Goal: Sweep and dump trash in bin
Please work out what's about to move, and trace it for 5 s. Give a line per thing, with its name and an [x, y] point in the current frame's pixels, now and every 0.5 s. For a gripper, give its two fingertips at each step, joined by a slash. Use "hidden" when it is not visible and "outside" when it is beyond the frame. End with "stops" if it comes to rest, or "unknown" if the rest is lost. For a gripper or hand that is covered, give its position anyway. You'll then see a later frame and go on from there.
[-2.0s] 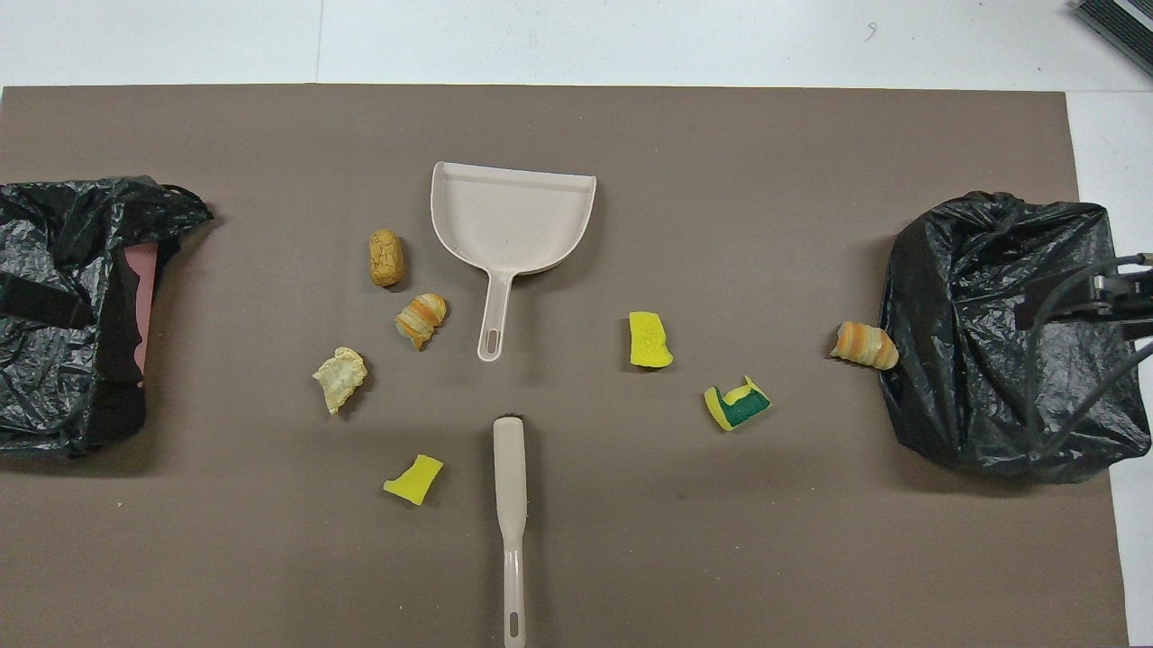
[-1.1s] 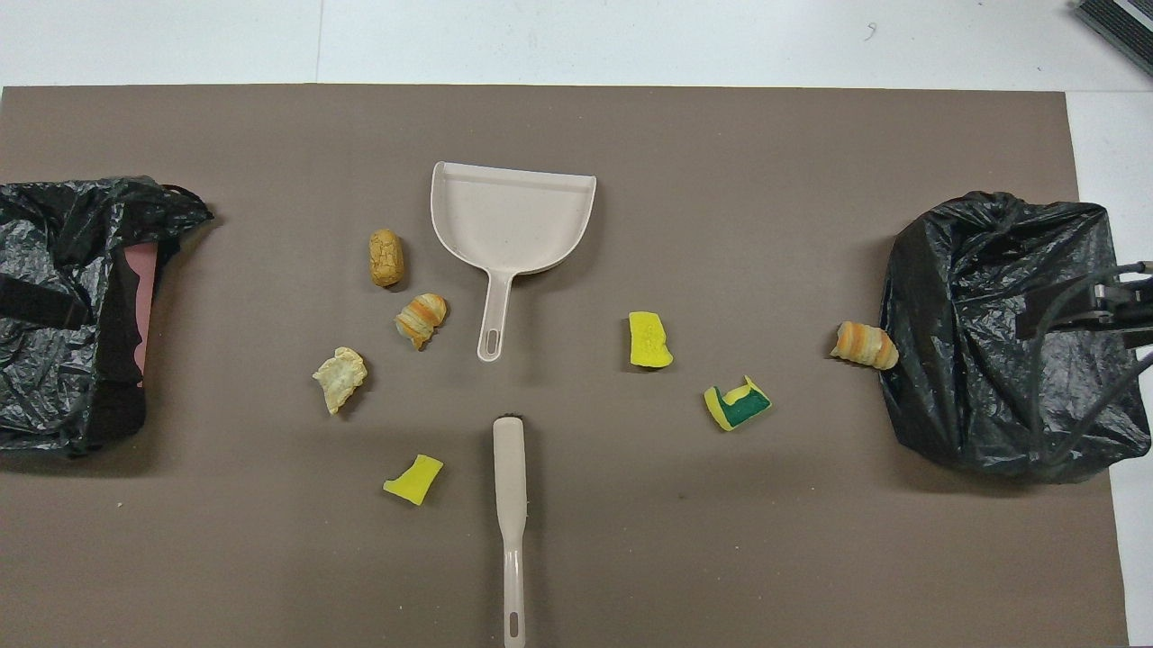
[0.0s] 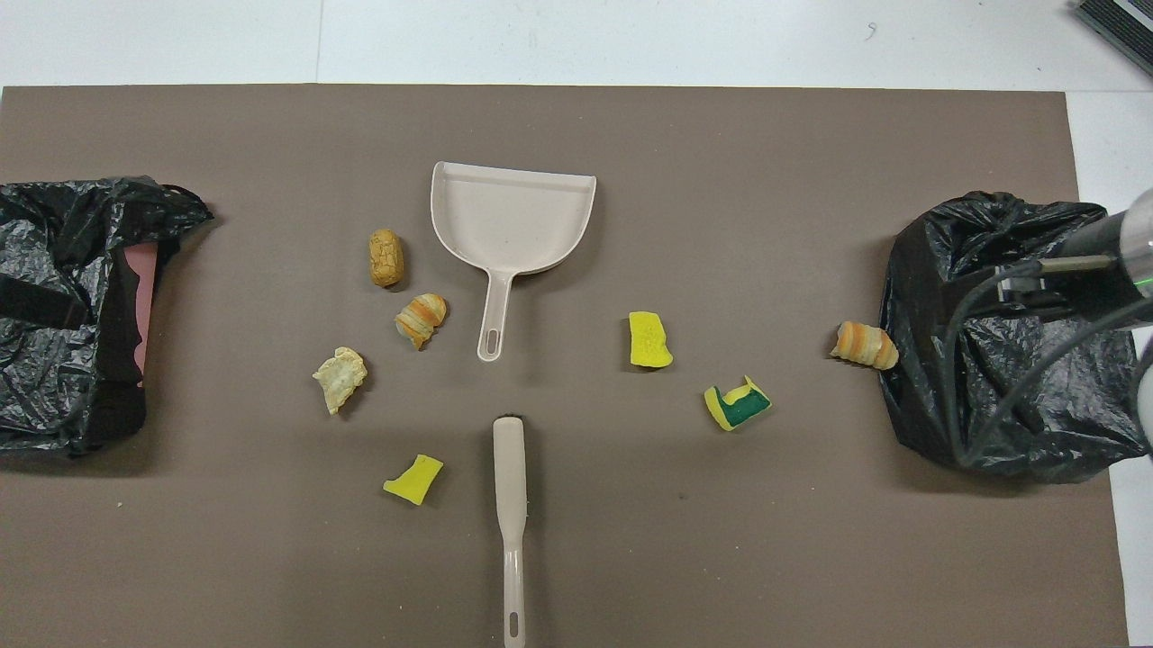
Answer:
beige hand brush: [512, 533] [512, 533] [512, 533] [512, 533] [512, 533] [512, 533] [512, 533] [513, 533] [512, 526] [424, 454] [334, 383]
robot's left gripper: [68, 315]/outside [68, 315]/outside [101, 324]/[1, 302] [286, 372]/[194, 356] [419, 440]/[338, 423] [511, 500]/[439, 485] [538, 554]/[469, 542] [539, 577]/[490, 572] [525, 574]/[505, 572] [459, 502]/[438, 501] [335, 429]/[315, 428]
robot's right gripper: [1038, 310]/[941, 313] [910, 256]/[826, 266] [774, 252]/[701, 264] [660, 267]/[591, 270] [593, 276]/[525, 271] [564, 274]/[497, 263] [543, 288]/[487, 278] [520, 301]/[478, 295] [512, 302]/[481, 298] [511, 306]/[481, 302] [509, 310]/[487, 307]

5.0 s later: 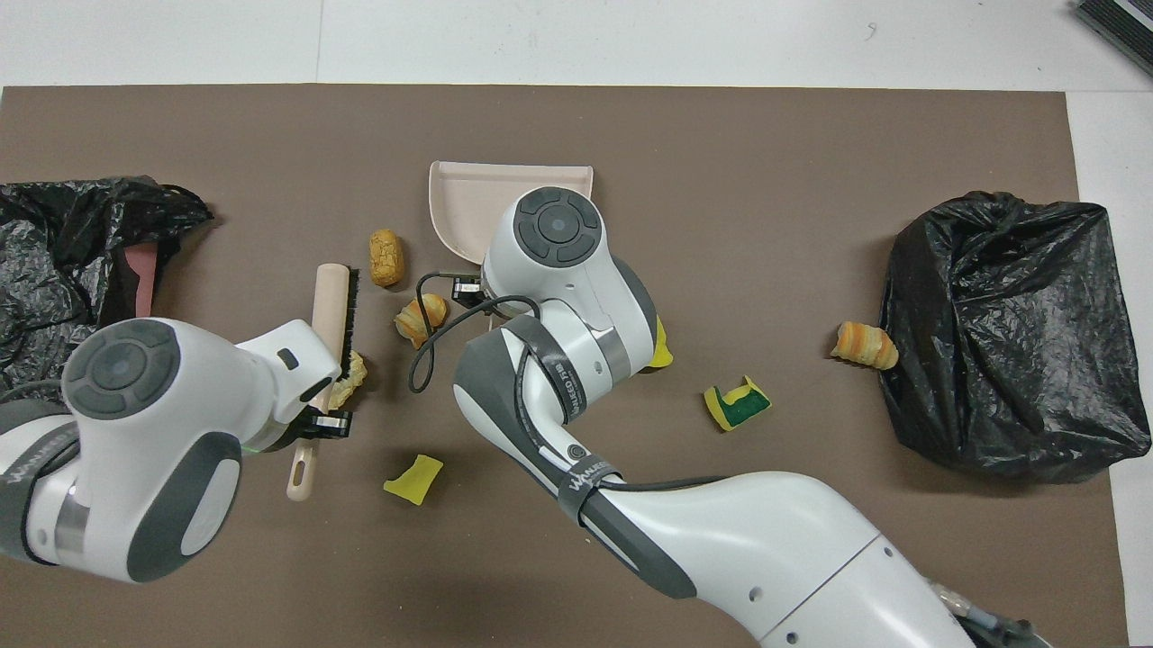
beige dustpan: [510, 241] [521, 240] [533, 239] [556, 254] [566, 314] [580, 359] [582, 381] [593, 407] stops
beige hand brush: [321, 380] [295, 354] [270, 329] [227, 291] [258, 288] [294, 323] [313, 353] [393, 393] [460, 424] [446, 396] [318, 270]
striped croissant piece: [420, 319] [420, 319] [420, 319] [420, 319] [420, 319] [420, 319] [425, 321] [472, 343] [564, 395] [584, 406] [585, 407]
pale croissant piece: [339, 378] [339, 378] [339, 378] [339, 378] [339, 378] [339, 378] [339, 378] hidden hidden hidden [369, 387]
robot's left gripper: [325, 427]/[305, 425] [237, 375]/[216, 372] [260, 381]/[238, 374] [218, 339]/[195, 334] [251, 336]/[231, 330] [282, 368]/[264, 361] [295, 395]/[278, 388] [386, 441]/[370, 432] [451, 479]/[434, 469] [445, 452]/[427, 443] [298, 313]/[280, 304]
robot's right gripper: [510, 310]/[488, 307] [521, 295]/[498, 291] [557, 308]/[534, 309] [617, 327]/[596, 338] [653, 352]/[639, 371] [677, 369]/[670, 391] [666, 378]/[663, 401] [680, 391]/[680, 414] stops

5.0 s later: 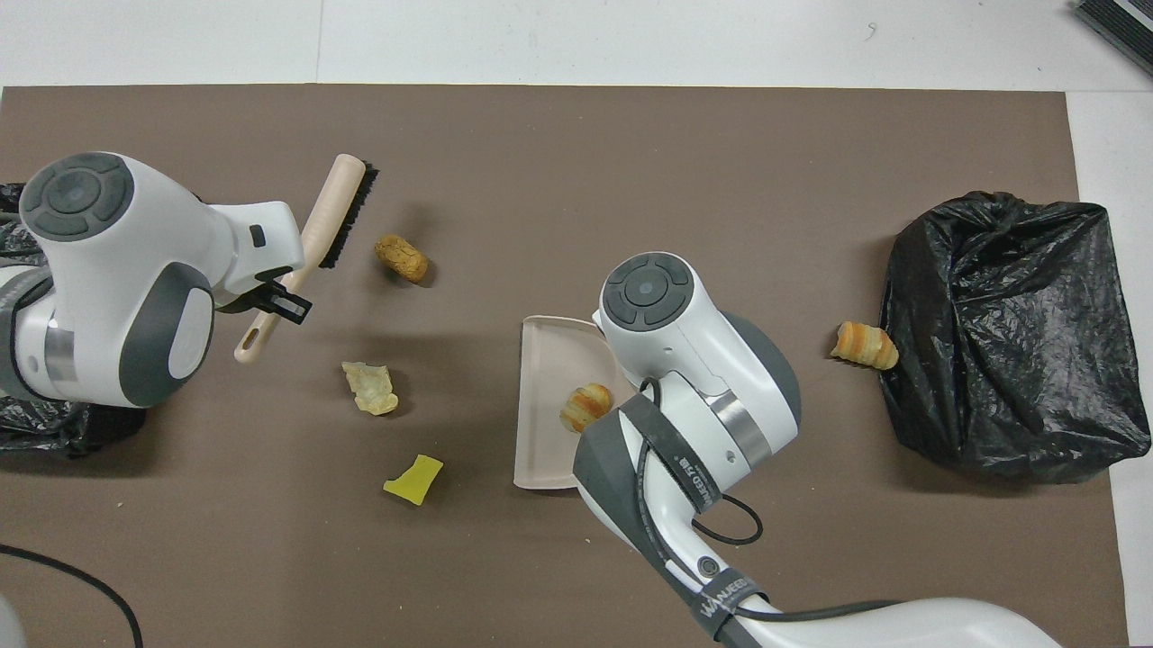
beige dustpan: [594, 405] [591, 405] [587, 403] [585, 403] [584, 401] [584, 401] [584, 401] [581, 401] [574, 401] stops
beige hand brush: [305, 257] [313, 236] [346, 284] [404, 353] [459, 399] [411, 385] [302, 379] [324, 412] [402, 434] [470, 456] [491, 482]
brown nugget: [402, 257] [402, 257] [415, 269] [481, 316] [555, 377] [554, 368] [553, 367] [549, 367] [541, 367] [545, 368] [552, 377]
pale croissant piece: [369, 387] [369, 387] [369, 387] [369, 387] hidden hidden [369, 387] [384, 391] [438, 400] [507, 411] [561, 435]
robot's left gripper: [290, 305]/[272, 296] [294, 280]/[278, 270] [324, 324]/[309, 313] [377, 393]/[363, 381] [435, 444]/[421, 432] [384, 429]/[366, 419] [265, 422]/[245, 419] [342, 457]/[322, 460] [418, 474]/[398, 475] [481, 507]/[461, 505] [519, 517]/[497, 515]
robot's right gripper: [682, 397]/[680, 419] [680, 398]/[677, 421] [677, 402]/[673, 425] [674, 402]/[670, 425] [673, 405]/[669, 427] [673, 405]/[668, 427] [672, 404]/[668, 427] [669, 404]/[665, 426] [660, 399]/[657, 421] stops

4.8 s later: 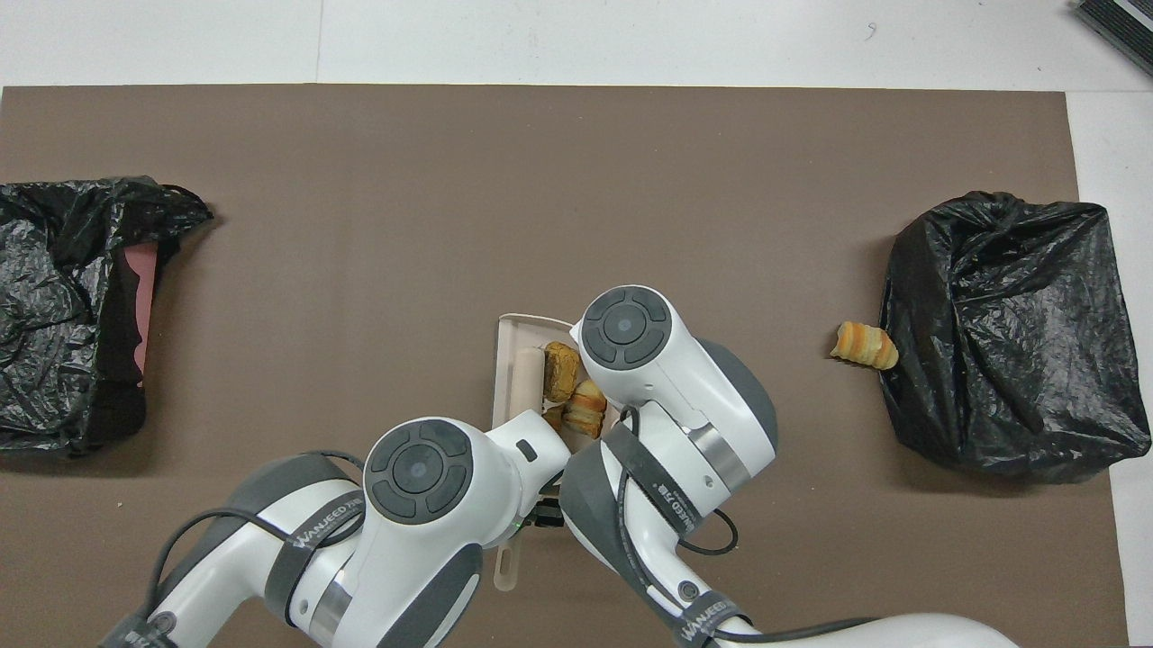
beige hand brush: [517, 468] [442, 509] [377, 552] [393, 539] [463, 507] [502, 496] [496, 488] [489, 480] [506, 500] [548, 564] [564, 616]
brown nugget: [560, 373] [536, 385] [527, 389] [524, 389] [527, 382] [530, 378] [530, 378] [532, 377] [536, 376] stops
pale croissant piece: [566, 428] [553, 448] [550, 454] [547, 454] [546, 450] [552, 450] [557, 452] stops
yellow sponge piece: hidden hidden [414, 479] [431, 474] [485, 445] [528, 431] [534, 429] [533, 428] [536, 433] [543, 452] [549, 475]
robot's left gripper: [525, 513]/[505, 511] [461, 547]/[439, 549] [379, 594]/[357, 603] [410, 572]/[391, 583] [492, 528]/[475, 538] [548, 536]/[529, 542] [496, 517]/[476, 523] [476, 521]/[455, 523] [517, 547]/[497, 546] [551, 624]/[531, 621] outside

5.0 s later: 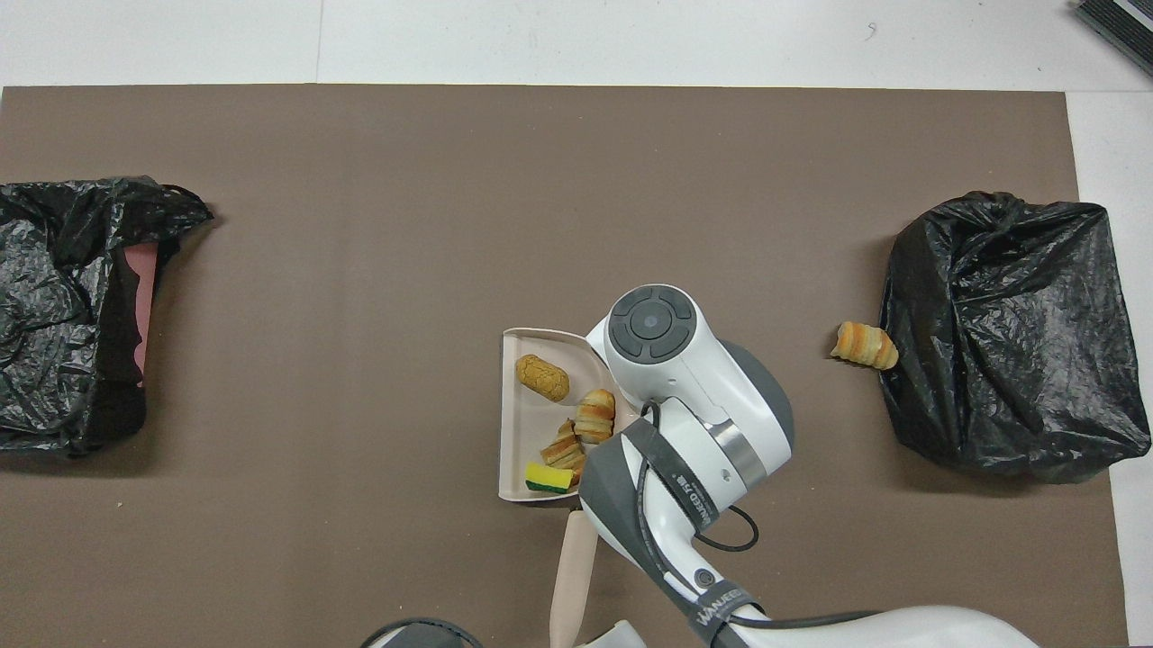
beige dustpan: [578, 414] [587, 398] [623, 358] [724, 322] [849, 273] [975, 265] [1069, 283] [1126, 310] [1140, 328] [1143, 331] [1142, 321]
beige hand brush: [566, 621] [553, 639] [545, 637] [548, 635] [547, 629] [541, 617] stops
brown nugget: [542, 376] [553, 360] [591, 319] [685, 282] [813, 232] [939, 224] [1046, 241] [1096, 273] [1034, 317] [984, 336] [984, 331]
striped croissant piece: [596, 416] [605, 402] [645, 364] [742, 330] [865, 286] [992, 280] [1101, 300] [1146, 327] [1123, 343] [1068, 356] [1034, 365]
pale croissant piece: [564, 448] [574, 438] [612, 400] [711, 367] [829, 322] [954, 314] [1056, 329] [1104, 354] [1070, 371] [1020, 380] [1000, 383]
yellow sponge piece: [550, 477] [555, 461] [599, 425] [702, 396] [822, 349] [943, 341] [1043, 357] [1099, 390] [1064, 413] [1022, 421] [1014, 423]
robot's left gripper: outside outside outside outside outside outside [572, 600]/[509, 602] [537, 481]/[460, 481] [405, 400]/[318, 391] [212, 351]/[115, 338] [149, 315]/[45, 297]
robot's right gripper: [669, 404]/[669, 426] [680, 394]/[678, 416] [725, 351]/[725, 374] [835, 310]/[838, 334] [970, 272]/[971, 298] [1105, 268]/[1105, 294] outside outside outside outside outside

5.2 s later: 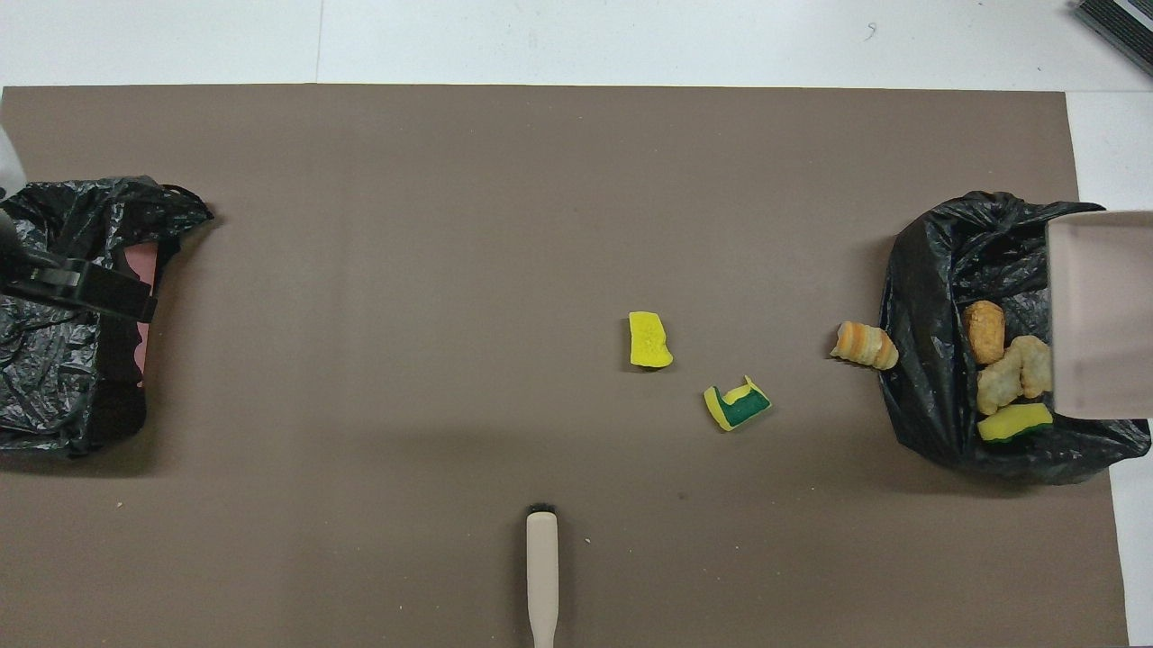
beige dustpan: [1139, 315] [1005, 297] [856, 270] [747, 238] [659, 234] [597, 250] [556, 268] [541, 275] stops
robot's left gripper: [141, 307]/[37, 289] [136, 297]/[31, 279] [135, 297]/[30, 278] [104, 297]/outside [59, 320]/outside [72, 322]/outside [72, 323]/outside [73, 324]/outside [76, 322]/outside [127, 295]/[23, 276] [306, 265]/[213, 246]
robot's right gripper: outside outside [959, 294]/[952, 318] [844, 300]/[828, 319] [704, 328]/[682, 336] [603, 340]/[580, 338] [552, 349]/[530, 347] [561, 355]/[504, 349] [565, 394]/[495, 391] [576, 481]/[502, 474] [584, 578]/[511, 572]

